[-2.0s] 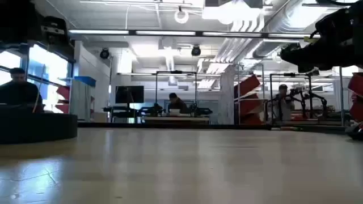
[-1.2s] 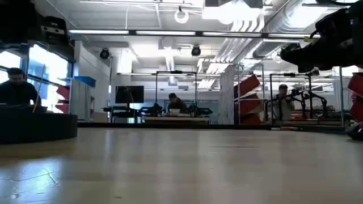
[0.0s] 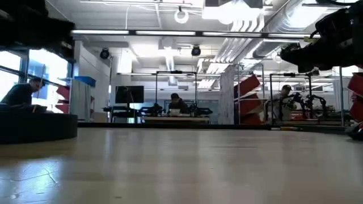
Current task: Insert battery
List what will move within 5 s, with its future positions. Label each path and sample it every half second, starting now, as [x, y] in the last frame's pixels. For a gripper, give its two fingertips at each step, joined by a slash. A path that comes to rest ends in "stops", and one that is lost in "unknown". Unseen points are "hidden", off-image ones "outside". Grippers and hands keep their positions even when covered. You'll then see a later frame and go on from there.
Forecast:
round black wall clock: [16, 128] [16, 128] [16, 128] [16, 128] [32, 128] [70, 128] [92, 127] [97, 127] [121, 127] [123, 127] [125, 127]
left gripper: [74, 50]/[71, 50] [102, 54]/[101, 56] outside outside outside [81, 101]/[78, 101] [71, 94]/[68, 94] [40, 129]/[37, 129] [70, 132]/[67, 132] [72, 133]/[69, 133] [75, 131]/[72, 131]
right gripper: [280, 54]/[281, 57] [280, 54]/[281, 57] [283, 42]/[284, 45] [286, 30]/[286, 33] [284, 27]/[284, 30] [265, 42]/[265, 44] [228, 76]/[229, 78] [188, 121]/[189, 123] [173, 134]/[175, 137] [177, 133]/[179, 135] [180, 135]/[182, 138]

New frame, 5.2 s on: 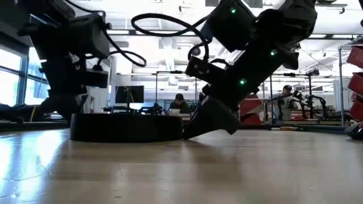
round black wall clock: [126, 127] [124, 121] [126, 127] [133, 128] [136, 128] [139, 128] [144, 128] [146, 125] [146, 124] [147, 126] [147, 128]
left gripper: [77, 130]/[73, 130] [77, 130]/[73, 130] [78, 130]/[74, 130] [87, 129]/[83, 129] [90, 129]/[86, 129] [94, 129]/[90, 129] [100, 130]/[96, 130] [103, 130]/[99, 130] stops
right gripper: [181, 136]/[184, 139] [177, 117]/[179, 121] [189, 122]/[191, 134] [190, 111]/[204, 134] [184, 108]/[203, 137] [179, 106]/[203, 140] [172, 105]/[200, 140] [172, 96]/[199, 134] [174, 88]/[197, 126] [176, 84]/[195, 121] [174, 94]/[197, 131]

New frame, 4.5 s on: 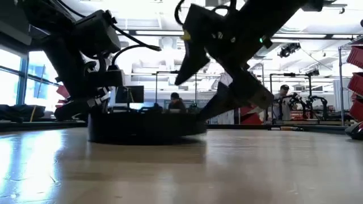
round black wall clock: [147, 126] [147, 128] [147, 129] [144, 119] [143, 117] [144, 129] [137, 127] [126, 116] [125, 110] [132, 103] [135, 117]
left gripper: [104, 130]/[100, 130] [104, 130]/[100, 130] [104, 130]/[100, 130] [103, 130]/[99, 130] [102, 131]/[98, 131] [98, 131]/[94, 131] [93, 132]/[89, 132] [86, 134]/[83, 134] [85, 133]/[82, 133] [91, 129]/[88, 129] [93, 126]/[89, 126]
right gripper: [176, 84]/[195, 121] [174, 94]/[197, 131] [172, 103]/[200, 142] [177, 95]/[191, 131] [184, 95]/[191, 123] [193, 122]/[201, 132] [194, 137]/[197, 141] [183, 121]/[192, 131] [176, 110]/[184, 124] [169, 97]/[184, 124] [168, 100]/[190, 134]

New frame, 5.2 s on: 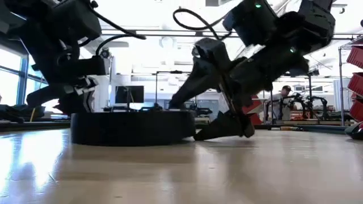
round black wall clock: [133, 128] [137, 127] [136, 122] [141, 128] [142, 120] [142, 109] [142, 107] [152, 122] [152, 126] stops
left gripper: [91, 126]/[87, 126] [92, 127]/[89, 127] [91, 128]/[88, 128] [95, 131]/[91, 131] [96, 134]/[92, 134] [96, 136]/[93, 136] [96, 136]/[93, 136] [98, 135]/[94, 136] [97, 132]/[93, 133] [102, 132]/[99, 133] [109, 132]/[106, 133]
right gripper: [169, 105]/[193, 138] [172, 99]/[197, 132] [174, 101]/[193, 120] [184, 118]/[200, 135] [178, 105]/[197, 135] [169, 83]/[191, 132] [168, 80]/[190, 124] [165, 81]/[186, 118] [162, 85]/[182, 118] [174, 98]/[191, 124] [190, 114]/[202, 132]

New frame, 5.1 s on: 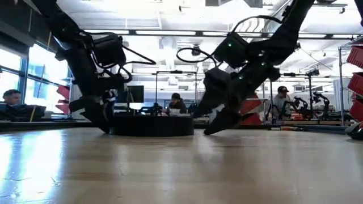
round black wall clock: [151, 126] [156, 126] [160, 126] [160, 123] [158, 114] [157, 109] [158, 109] [158, 112] [159, 112] [162, 111] [164, 108]
left gripper: [111, 133]/[107, 133] [114, 133]/[110, 133] [117, 134]/[113, 134] [117, 134]/[113, 134] [117, 134]/[113, 134] [116, 134]/[113, 134] [116, 134]/[113, 135] [116, 134]/[113, 135] [116, 134]/[112, 135] [117, 134]/[113, 135] [121, 134]/[117, 135]
right gripper: [193, 117]/[204, 134] [200, 124]/[208, 134] [208, 131]/[211, 135] [204, 125]/[208, 135] [193, 105]/[201, 132] [187, 93]/[196, 129] [184, 90]/[192, 125] [176, 88]/[186, 120] [169, 87]/[185, 118] [170, 88]/[184, 114] [171, 92]/[183, 109]

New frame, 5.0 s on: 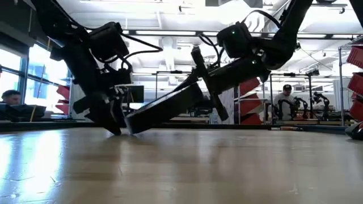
round black wall clock: [164, 108] [168, 105] [167, 101] [163, 87] [159, 77] [166, 79] [170, 95] [163, 99] [160, 106] [159, 111] [158, 119]
left gripper: [121, 134]/[117, 135] [127, 130]/[123, 131] [126, 126]/[122, 127] [122, 107]/[119, 108] [115, 88]/[113, 88] [110, 75]/[108, 76] [109, 74]/[107, 75] [109, 74]/[107, 75] [109, 74]/[107, 75] [108, 75]/[106, 76] [102, 79]/[100, 81]
right gripper: [171, 92]/[183, 109] [173, 90]/[183, 105] [172, 86]/[181, 101] [168, 73]/[174, 83] [163, 69]/[169, 72] [169, 78]/[175, 74] [173, 98]/[181, 88] [166, 103]/[174, 92] [164, 110]/[171, 94] [168, 112]/[172, 97] [194, 116]/[194, 107]

